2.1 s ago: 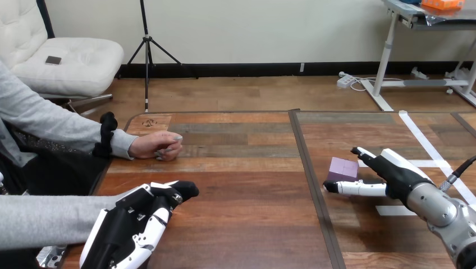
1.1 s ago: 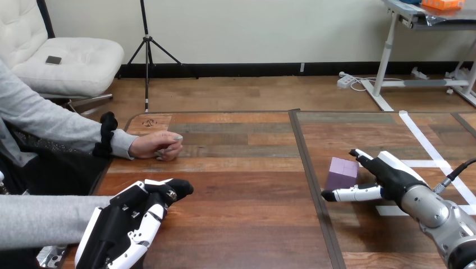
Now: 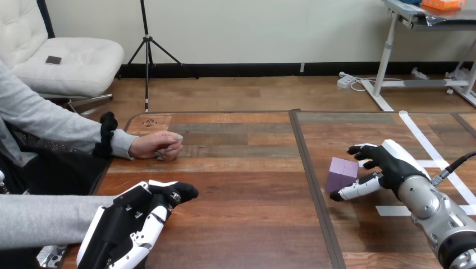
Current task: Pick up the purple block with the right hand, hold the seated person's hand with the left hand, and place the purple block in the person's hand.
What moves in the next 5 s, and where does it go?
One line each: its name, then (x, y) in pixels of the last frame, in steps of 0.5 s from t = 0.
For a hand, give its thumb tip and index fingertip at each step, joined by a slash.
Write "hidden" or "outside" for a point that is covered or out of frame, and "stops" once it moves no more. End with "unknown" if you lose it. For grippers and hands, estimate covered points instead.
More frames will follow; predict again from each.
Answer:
purple block: (342, 175) (342, 175) (342, 175) (342, 175) (342, 175) (342, 176) (337, 181) (333, 185) (332, 183) (331, 179) (330, 174)
left robot hand: (180, 195)/(197, 193) (177, 195)/(195, 195) (175, 195)/(194, 196) (174, 195)/(193, 197) (174, 196)/(193, 198) (175, 196)/(194, 199) (175, 196)/(194, 201) (168, 197)/(192, 197) (177, 199)/(192, 186) (184, 201)/(193, 183) (180, 203)/(195, 186)
right robot hand: (330, 196)/(348, 150) (330, 197)/(345, 154) (330, 197)/(343, 158) (329, 197)/(341, 158) (328, 198)/(340, 158) (328, 199)/(340, 159) (322, 198)/(333, 163) (316, 195)/(328, 165) (314, 193)/(327, 163) (313, 189)/(325, 159) (311, 185)/(323, 153)

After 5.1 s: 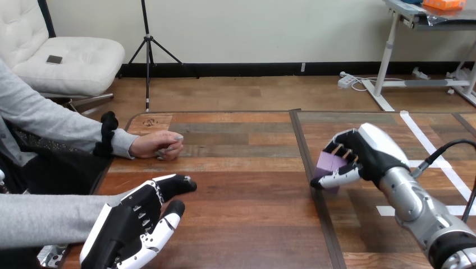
purple block: (329, 172) (332, 173) (334, 173) (336, 173) stops
left robot hand: (179, 203)/(195, 187) (181, 209)/(186, 173) (184, 215)/(178, 160) (186, 221)/(169, 146) (181, 212)/(166, 137) (175, 209)/(163, 135) (169, 212)/(159, 142) (165, 215)/(155, 147) (161, 219)/(152, 152) (155, 227)/(149, 160) (147, 231)/(144, 166)
human hand (with ring) on the left: (177, 184)/(172, 193) (177, 185)/(172, 194) (178, 186)/(173, 194) (178, 187)/(173, 195) (177, 187)/(173, 195) (177, 187)/(173, 195) (179, 188)/(174, 196) (180, 189)/(174, 196) (181, 190)/(176, 198) (187, 194)/(181, 201) (193, 198)/(185, 205)

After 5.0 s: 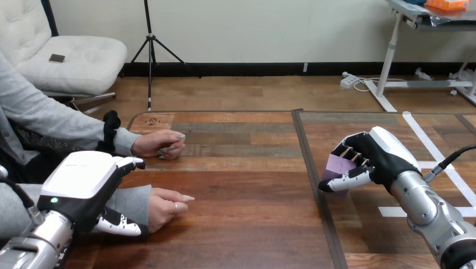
left robot hand: (147, 231)/(144, 166) (141, 235)/(140, 171) (135, 239)/(136, 176) (130, 238)/(135, 175) (126, 236)/(134, 174) (124, 235)/(131, 177) (126, 234)/(129, 181) (131, 231)/(130, 182) (135, 229)/(131, 182) (139, 227)/(132, 181) (141, 227)/(132, 181)
human hand (with ring) on the left: (193, 198)/(185, 205) (195, 200)/(186, 206) (197, 202)/(188, 208) (199, 203)/(189, 209) (200, 205)/(190, 211) (202, 207)/(192, 212) (203, 206)/(193, 211) stops

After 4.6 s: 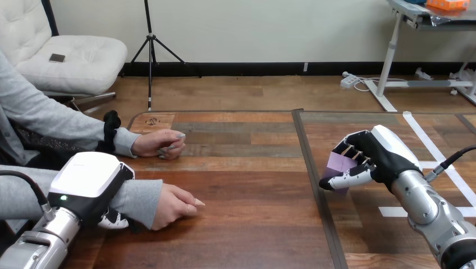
purple block: (339, 173) (339, 173) (339, 172) (338, 172) (337, 171) (335, 169) (330, 165) (323, 160) (308, 153) (292, 149) (276, 148)
left robot hand: (139, 227)/(132, 181) (142, 227)/(132, 181) (144, 224)/(133, 179) (147, 217)/(134, 174) (150, 210)/(136, 169) (154, 202)/(138, 163) (161, 193)/(143, 155) (168, 185)/(149, 148) (173, 183)/(155, 146) (178, 181)/(158, 144) (180, 180)/(160, 143)
right robot hand: (320, 184)/(332, 152) (320, 183)/(332, 151) (320, 182)/(332, 150) (319, 182)/(331, 150) (318, 181)/(330, 149) (315, 180)/(328, 148) (310, 176)/(323, 143) (303, 171)/(315, 138) (288, 165)/(301, 131) (273, 161)/(284, 127) (258, 162)/(268, 126)
human hand (with ring) on the left: (204, 204)/(194, 210) (205, 203)/(195, 209) (206, 198)/(198, 206) (208, 187)/(209, 203) (211, 177)/(220, 199) (215, 165)/(232, 197) (221, 152)/(239, 193) (227, 141)/(247, 190) (233, 137)/(253, 189) (235, 133)/(256, 189) (237, 130)/(258, 191)

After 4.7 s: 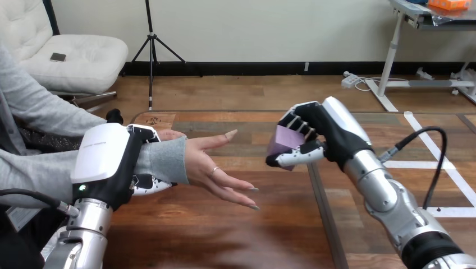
purple block: (286, 147) (270, 149) (255, 151) (249, 154) (242, 156) (240, 158) (240, 159) (240, 161) (241, 163) (245, 157) (249, 149)
left robot hand: (179, 181)/(159, 143) (181, 180)/(161, 143) (183, 179)/(162, 143) (185, 178)/(164, 141) (186, 176)/(166, 140) (187, 176)/(168, 139) (187, 176)/(169, 140) (189, 177)/(170, 141) (191, 180)/(177, 141) (196, 178)/(181, 136) (202, 174)/(183, 129)
right robot hand: (267, 160)/(277, 125) (252, 163)/(262, 126) (238, 166)/(246, 128) (233, 168)/(239, 130) (229, 171)/(233, 133) (227, 173)/(230, 134) (228, 174)/(229, 134) (229, 174)/(229, 135) (231, 176)/(231, 138) (234, 168)/(236, 132) (238, 159)/(243, 125)
human hand (with ring) on the left: (237, 132)/(257, 189) (238, 129)/(258, 191) (239, 126)/(260, 193) (243, 131)/(258, 195) (246, 135)/(257, 198) (248, 137)/(256, 199) (249, 138)/(255, 201) (249, 140)/(253, 203) (250, 143)/(253, 204) (252, 136)/(256, 183) (253, 127)/(259, 157)

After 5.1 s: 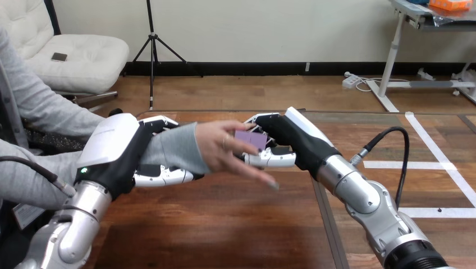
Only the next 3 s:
purple block: (250, 147) (252, 161) (249, 177) (226, 202) (203, 200) (180, 192) (156, 183)
left robot hand: (203, 173)/(184, 128) (212, 171)/(200, 133) (219, 170)/(215, 139) (216, 170)/(225, 151) (200, 174)/(219, 161) (182, 178)/(209, 170) (164, 183)/(199, 179)
right robot hand: (239, 157)/(244, 123) (241, 151)/(244, 134) (246, 147)/(247, 142) (262, 145)/(256, 143) (290, 147)/(270, 146) (320, 151)/(284, 149) (350, 155)/(299, 152)
human hand (with ring) on the left: (253, 126)/(260, 152) (250, 138)/(262, 178) (245, 154)/(260, 204) (229, 189)/(246, 229) (208, 189)/(224, 224) (185, 180)/(199, 212) (163, 171)/(175, 199)

